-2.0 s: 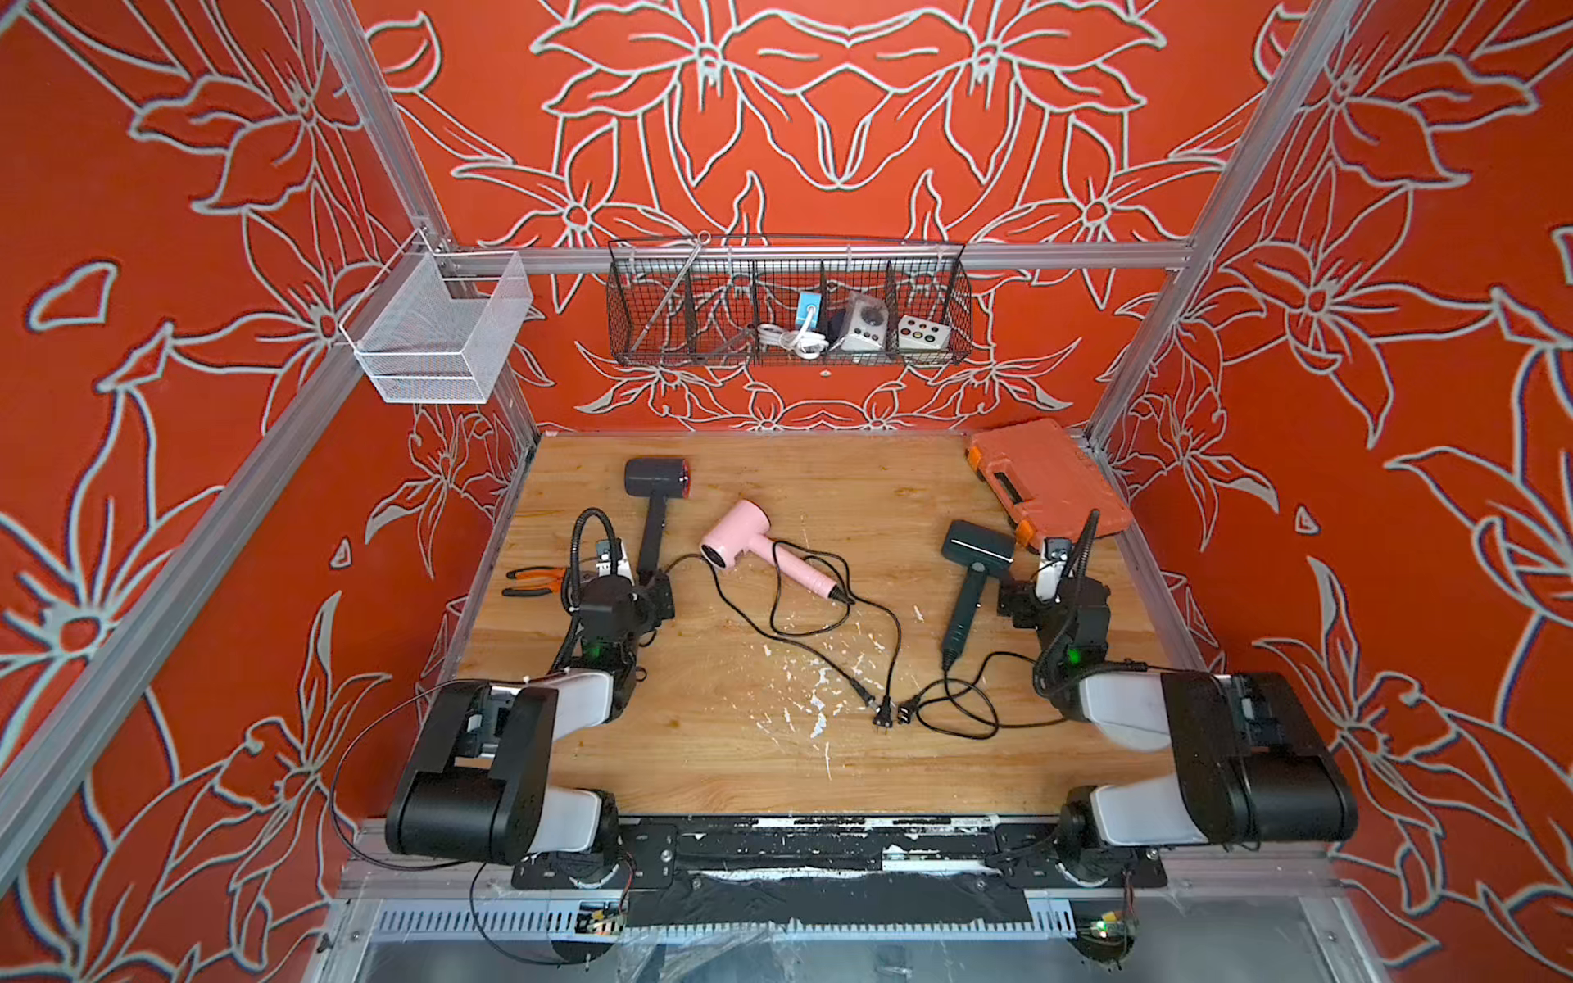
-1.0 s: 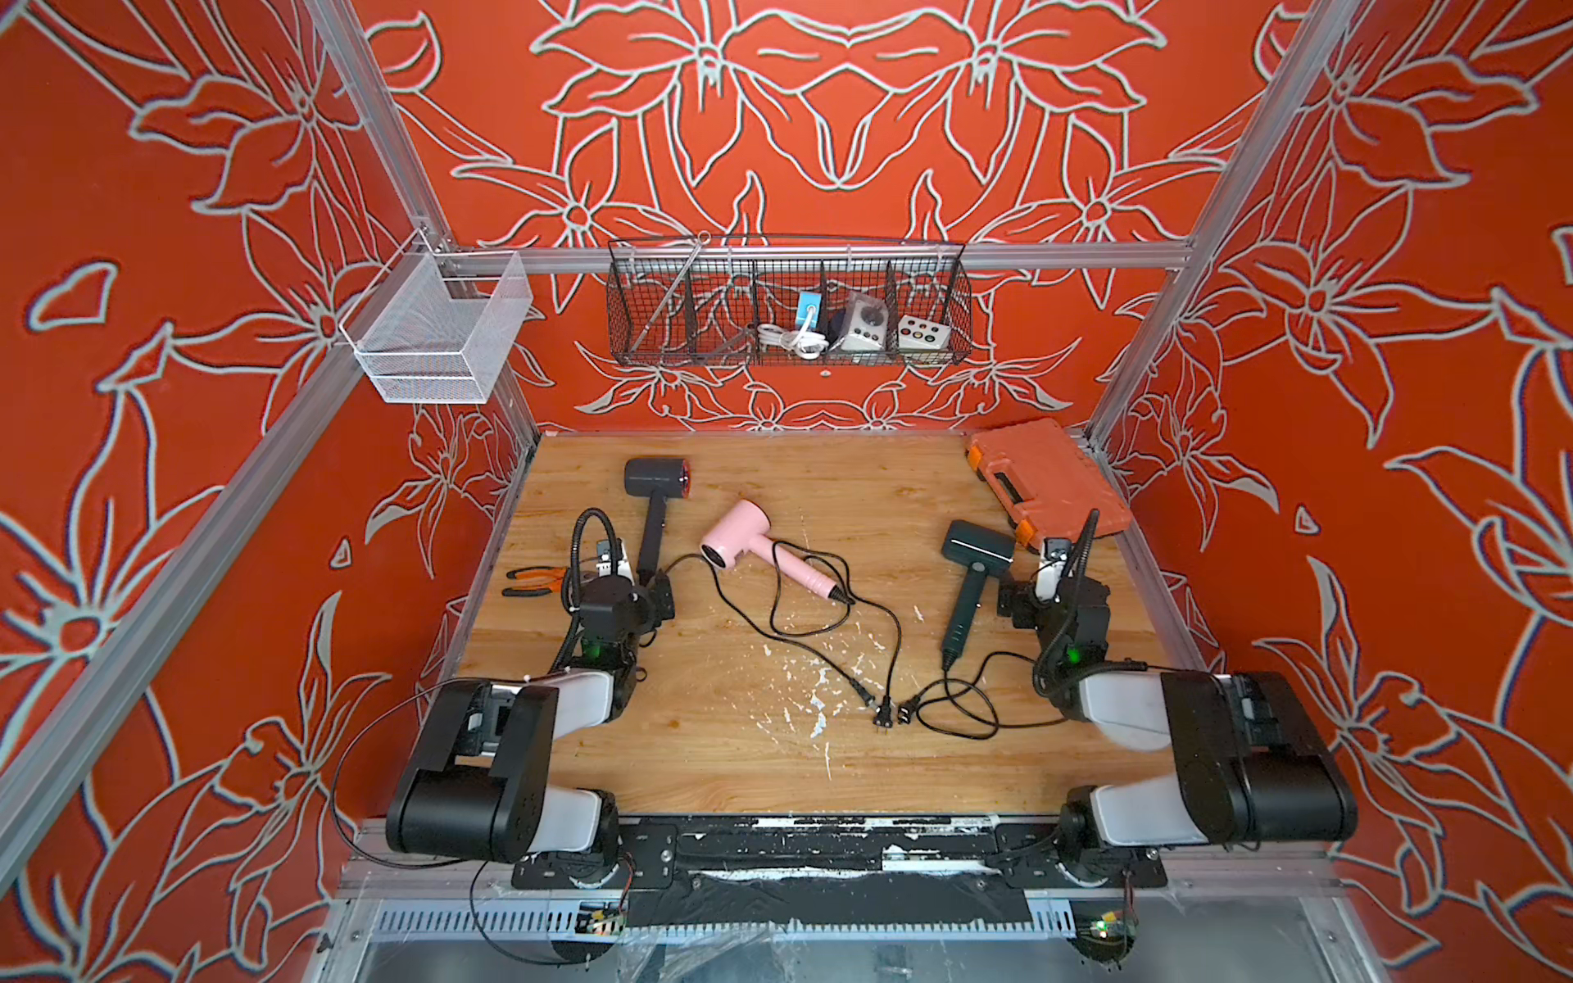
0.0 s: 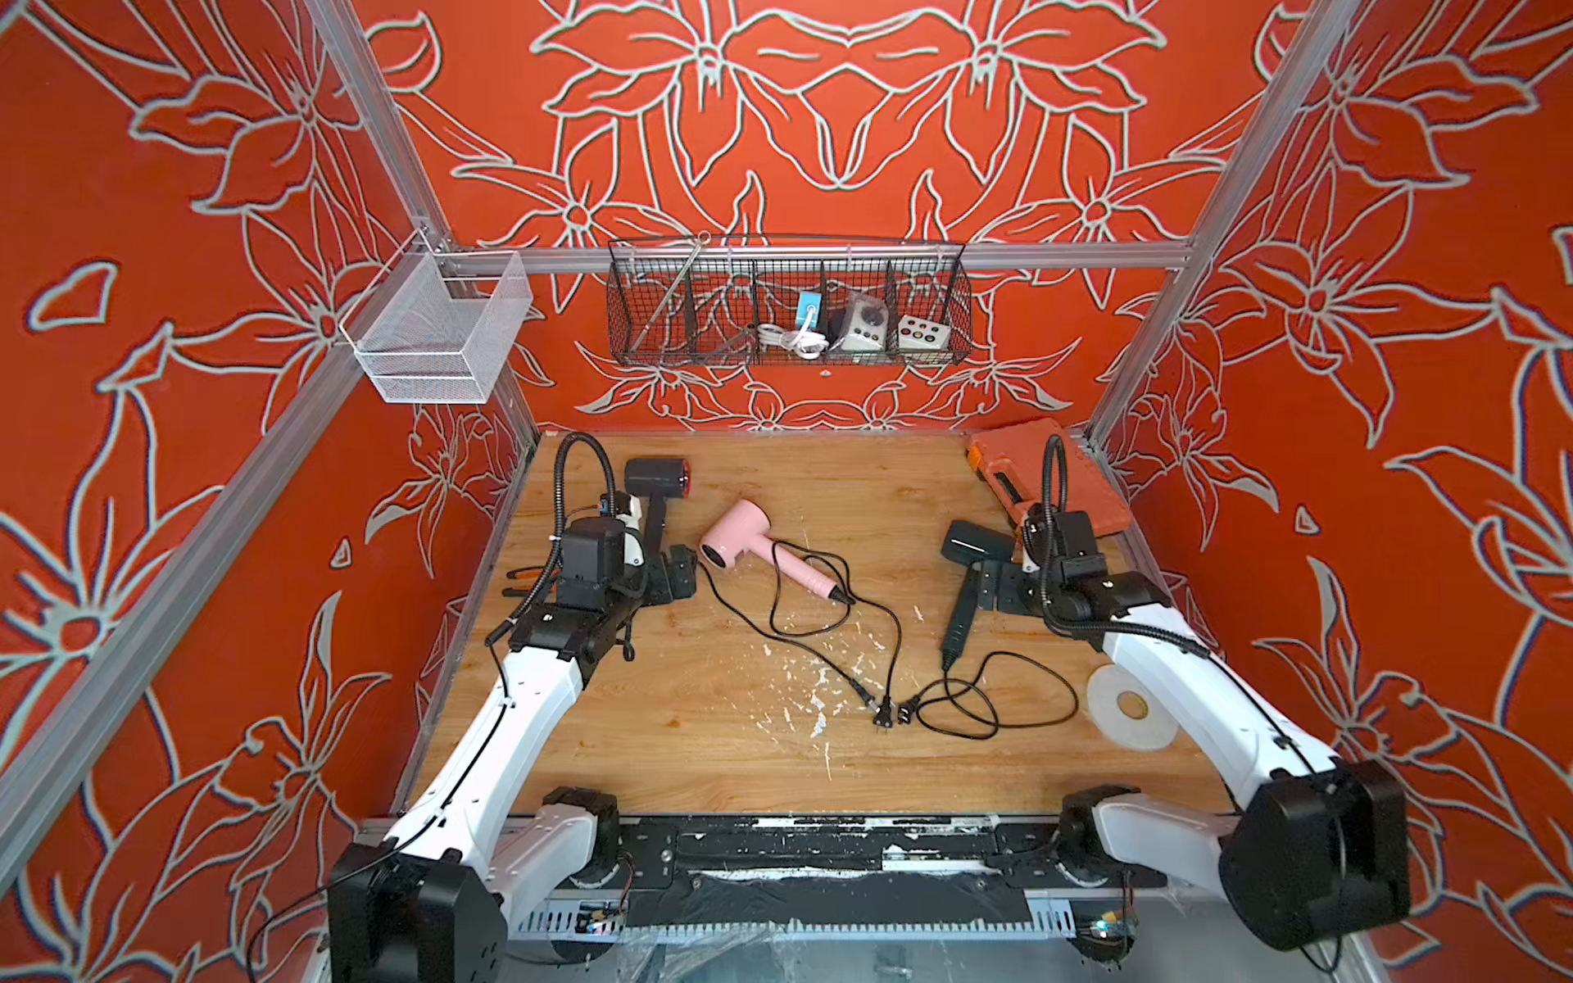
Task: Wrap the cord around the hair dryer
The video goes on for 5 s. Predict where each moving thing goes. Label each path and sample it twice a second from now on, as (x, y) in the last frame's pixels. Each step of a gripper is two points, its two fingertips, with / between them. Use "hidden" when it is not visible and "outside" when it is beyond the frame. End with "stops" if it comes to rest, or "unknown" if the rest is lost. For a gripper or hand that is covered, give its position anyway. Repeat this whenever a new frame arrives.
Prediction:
dark green hair dryer: (971, 575) (971, 575) (971, 575) (971, 575) (968, 573) (954, 568) (936, 538) (863, 558) (822, 596) (799, 619) (791, 627)
robot's left gripper: (632, 564)/(692, 556) (667, 589)/(722, 582) (670, 591)/(725, 585) (670, 591)/(725, 585) (669, 592)/(724, 586) (667, 593)/(723, 587) (671, 579)/(726, 573) (717, 567)/(759, 568) (740, 575)/(773, 583) (754, 595)/(789, 607) (766, 609)/(803, 622)
robot's right gripper: (984, 582)/(1048, 590) (958, 606)/(1019, 625) (950, 601)/(1002, 626) (946, 609)/(983, 628) (954, 615)/(973, 624) (950, 610)/(970, 612) (941, 587)/(960, 584) (890, 609)/(904, 592) (868, 644)/(874, 620) (845, 641)/(849, 616) (838, 643)/(842, 618)

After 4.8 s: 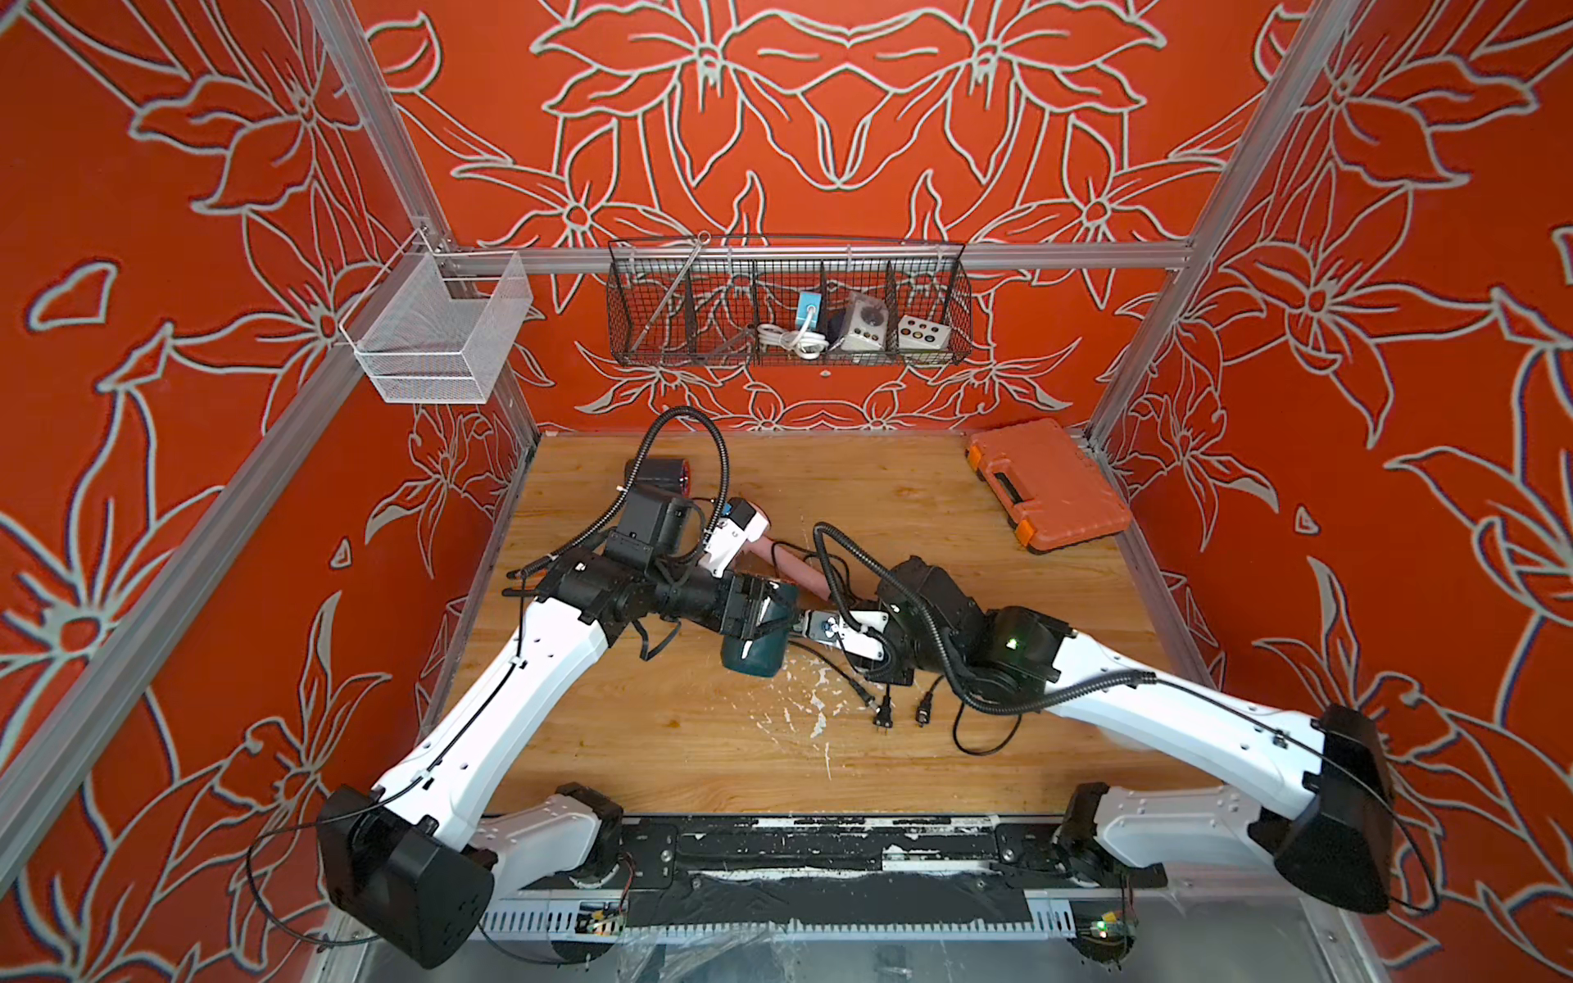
dark green hair dryer: (791, 627) (791, 627) (786, 608) (759, 562) (753, 534) (762, 522) (770, 512) (778, 482) (791, 472) (796, 470) (793, 447)
black power cord with plug: (968, 695) (968, 695) (968, 689) (923, 651) (905, 628) (907, 620) (913, 608) (939, 558) (940, 529) stops
robot's left gripper: (761, 604)/(798, 617) (770, 611)/(801, 622) (767, 596)/(801, 610) (722, 541)/(766, 555) (716, 511)/(762, 525) (728, 504)/(773, 516) (737, 501)/(780, 511) (739, 467)/(783, 479) (759, 454)/(800, 465) stops
robot's right gripper: (841, 643)/(845, 618) (841, 641)/(845, 616) (842, 627)/(847, 602) (903, 556)/(948, 512) (911, 617)/(954, 600) (892, 640)/(922, 638) (876, 635)/(897, 636) (961, 607)/(983, 609) (973, 592)/(1005, 597) (923, 575)/(952, 583) (930, 577)/(952, 588)

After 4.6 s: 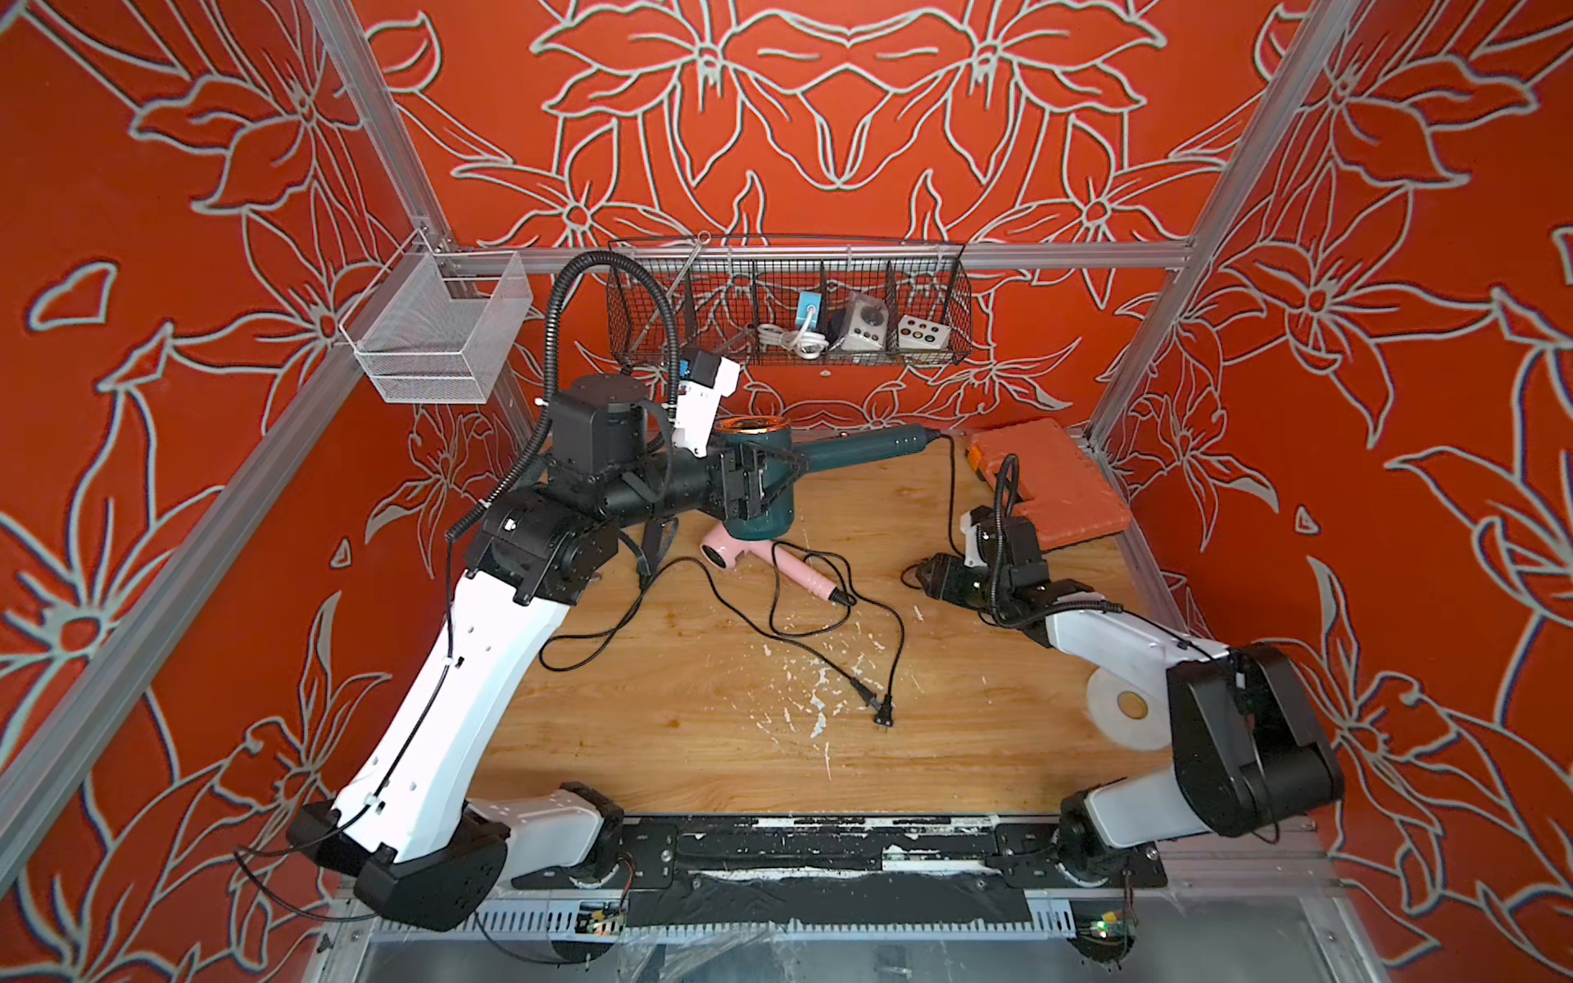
dark green hair dryer: (796, 469) (793, 442) (789, 415) (787, 398) (790, 400) (791, 401) (762, 386) (688, 339) (703, 356) (723, 339) (751, 315)
black power cord with plug: (939, 543) (929, 528) (918, 513) (912, 506) (914, 504) (914, 505) (932, 478) (941, 462) (924, 538) (892, 523) (905, 495)
robot's left gripper: (763, 452)/(803, 463) (755, 444)/(797, 456) (729, 370)/(777, 391) (746, 384)/(791, 402) (749, 384)/(794, 401) (750, 384)/(794, 401) (732, 377)/(782, 396) (638, 331)/(697, 342) (657, 343)/(712, 354) (683, 330)/(731, 343) (706, 300)/(747, 313)
robot's right gripper: (918, 572)/(946, 580) (943, 584)/(969, 597) (996, 568)/(1026, 584) (934, 558)/(956, 561) (918, 601)/(937, 598) (915, 602)/(930, 601) (965, 540)/(967, 540) (1044, 526)/(1047, 527) (989, 670)/(1009, 685) (978, 624)/(1015, 631) (908, 623)/(939, 606)

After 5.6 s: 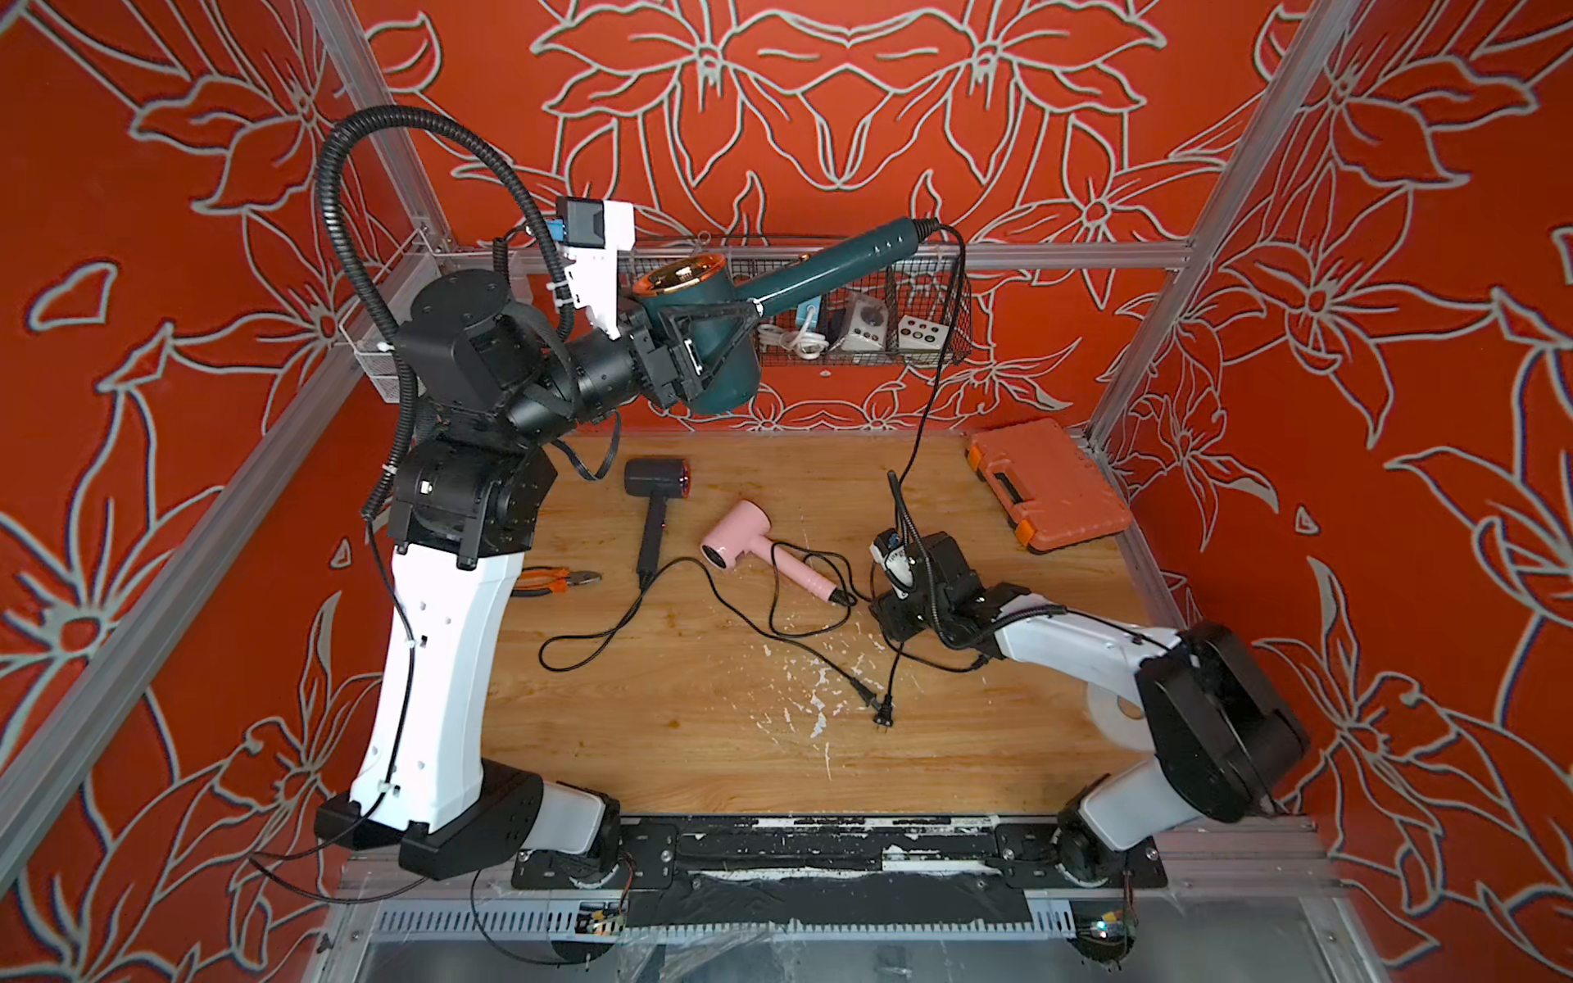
dark green hair dryer: (755, 307) (755, 315) (764, 342) (810, 435) (835, 539) (858, 604) (872, 610) (865, 553) (845, 478) (840, 418) (819, 383)
black power cord with plug: (912, 494) (914, 491) (934, 491) (941, 527) (940, 566) (933, 587) (943, 602) (950, 597) (939, 539) (918, 495) (892, 488)
robot's left gripper: (710, 297)/(750, 309) (714, 304)/(753, 315) (718, 329)/(758, 339) (774, 411)/(806, 416) (813, 523)/(840, 541) (844, 581)/(862, 609) (856, 579)/(863, 619) (843, 517)/(850, 557) (817, 455)/(829, 486) (813, 398)/(828, 426) (786, 365)/(804, 386)
robot's right gripper: (872, 608)/(899, 593) (869, 584)/(880, 582) (918, 567)/(921, 566) (955, 558)/(958, 555) (971, 521)/(974, 517) (940, 475)/(943, 471) (929, 482)/(932, 480) (924, 517)/(926, 515) (923, 546)/(925, 544) (898, 597)/(900, 595) (885, 616)/(887, 613)

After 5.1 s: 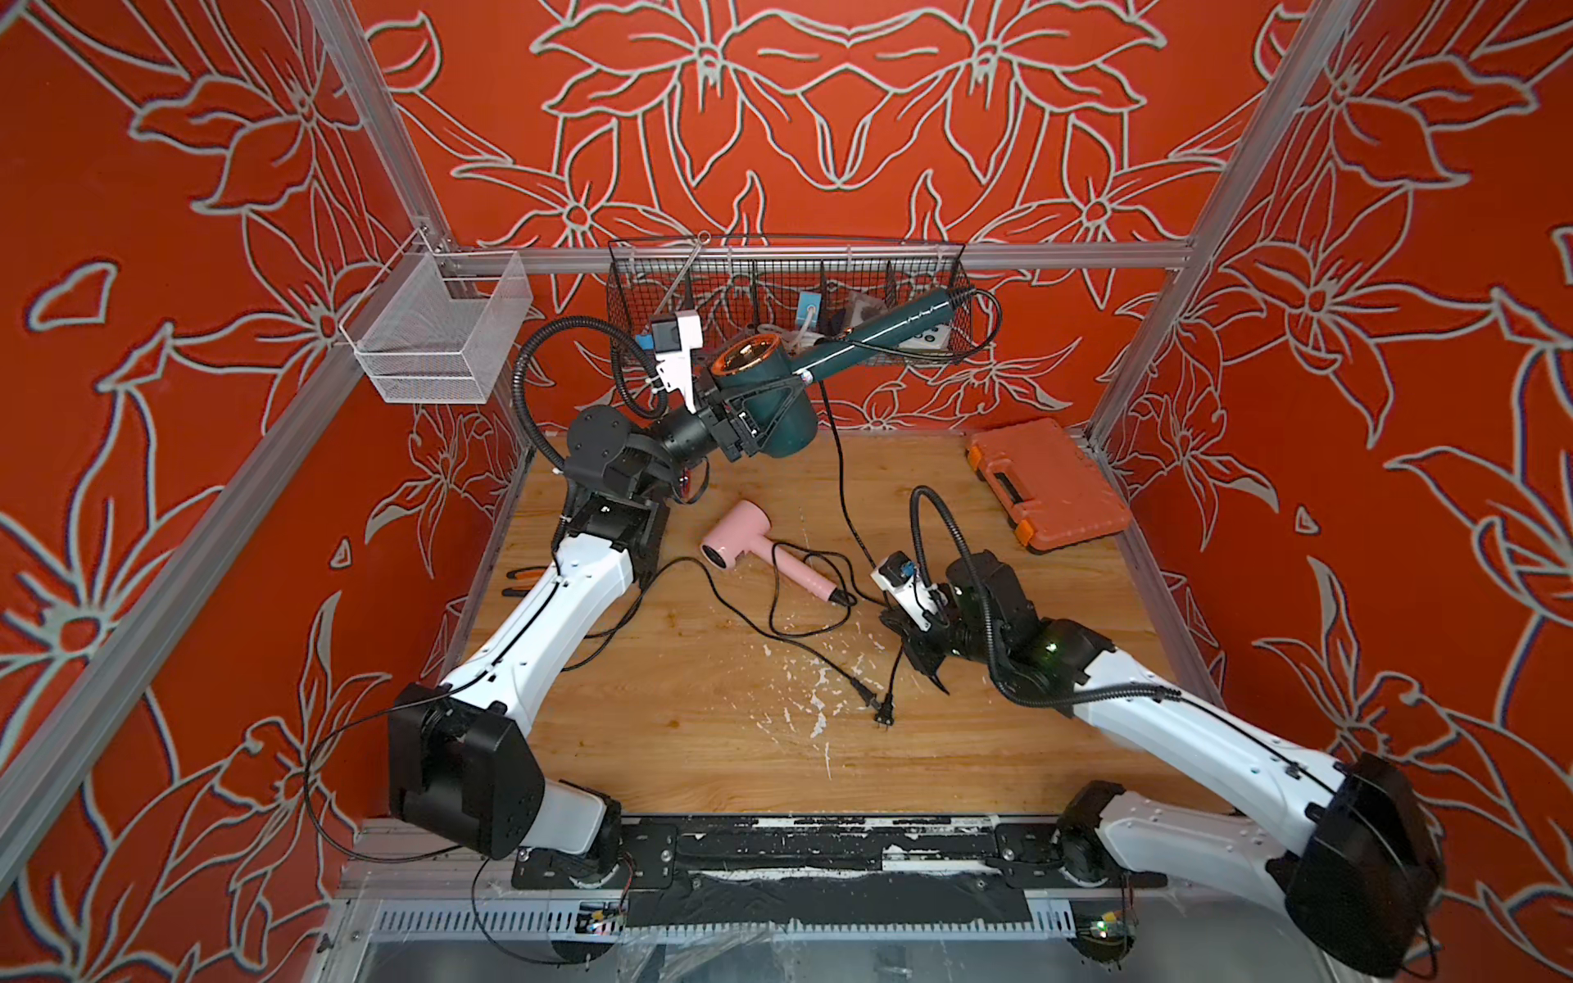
dark green hair dryer: (814, 374) (802, 399) (791, 425) (818, 519) (850, 605) (862, 576) (852, 516) (821, 449) (812, 431) (791, 416) (783, 439)
black power cord with plug: (885, 487) (879, 501) (873, 516) (898, 531) (917, 555) (927, 546) (927, 527) (897, 504) (868, 493) (841, 488) (845, 511)
robot's left gripper: (780, 359)/(798, 379) (772, 359)/(793, 376) (764, 411)/(796, 421) (801, 501)/(832, 519) (832, 580)/(850, 609) (851, 563)/(853, 603) (834, 499)/(843, 523) (794, 440)/(809, 443) (785, 428)/(798, 423) (760, 412)/(772, 404) (746, 422)/(771, 420)
robot's right gripper: (881, 620)/(883, 617) (869, 634)/(871, 631) (890, 578)/(892, 574) (920, 514)/(922, 509) (929, 455)/(930, 451) (931, 495)/(933, 493) (915, 522)/(917, 520) (888, 583)/(890, 581) (857, 620)/(859, 617) (847, 644)/(849, 641) (879, 646)/(880, 643)

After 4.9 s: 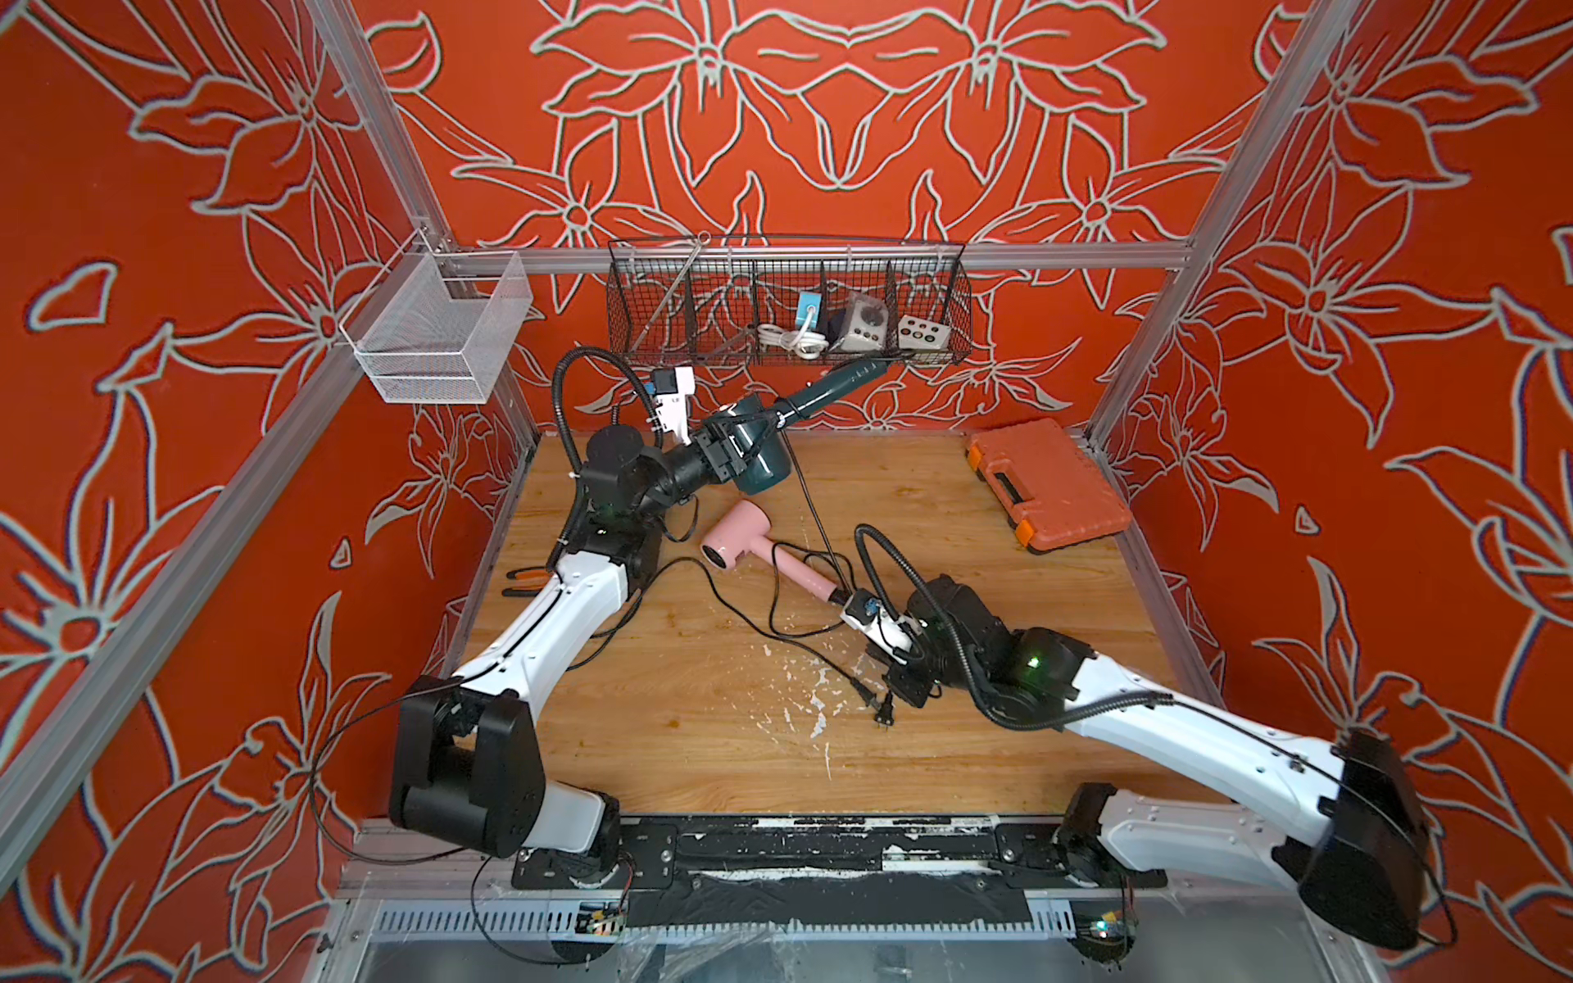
dark green hair dryer: (782, 425) (786, 496) (818, 578) (855, 607) (864, 582) (856, 511) (847, 456) (836, 422) (833, 418) (833, 457) (831, 487)
black power cord with plug: (833, 501) (890, 548) (897, 573) (915, 588) (916, 576) (916, 535) (925, 495) (907, 451) (907, 447) (912, 496) (909, 526)
robot's left gripper: (753, 421)/(773, 416) (752, 481)/(789, 489) (793, 551)/(829, 576) (832, 604)/(849, 646) (832, 533)/(844, 568) (829, 484)/(843, 507) (812, 432)/(830, 455) (794, 394)/(812, 413) (794, 390)/(814, 409) (795, 429)/(819, 449) (799, 456)/(822, 474)
robot's right gripper: (868, 652)/(870, 648) (913, 588)/(915, 584) (923, 536)/(924, 532) (922, 508)/(923, 504) (897, 529)/(898, 527) (890, 522)/(892, 520) (893, 537)/(897, 531) (891, 562)/(894, 560) (926, 541)/(954, 514) (965, 540)/(1003, 492) (912, 549)/(935, 491)

